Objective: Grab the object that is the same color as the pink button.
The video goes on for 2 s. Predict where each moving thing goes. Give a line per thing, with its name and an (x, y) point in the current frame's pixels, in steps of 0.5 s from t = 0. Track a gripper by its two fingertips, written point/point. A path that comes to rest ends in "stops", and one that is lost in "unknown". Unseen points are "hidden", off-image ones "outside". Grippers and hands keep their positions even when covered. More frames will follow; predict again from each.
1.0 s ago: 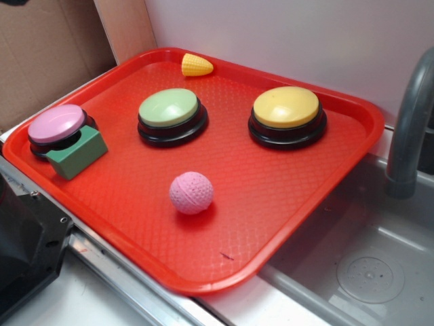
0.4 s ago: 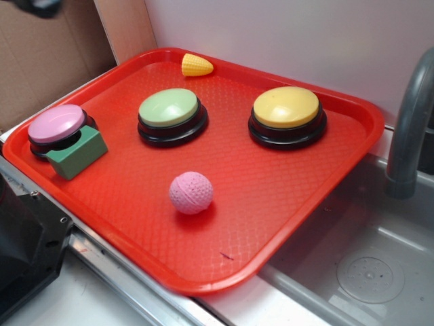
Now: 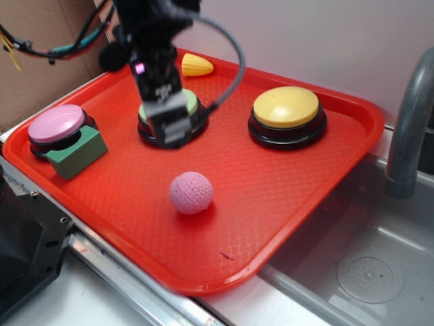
pink dimpled ball: (191, 193) (191, 193) (191, 193) (198, 198) (168, 170)
robot's right gripper: (160, 89)/(178, 127) (175, 160)/(178, 205) (176, 161)/(179, 205) (205, 203)/(209, 248) (174, 182)/(180, 213)

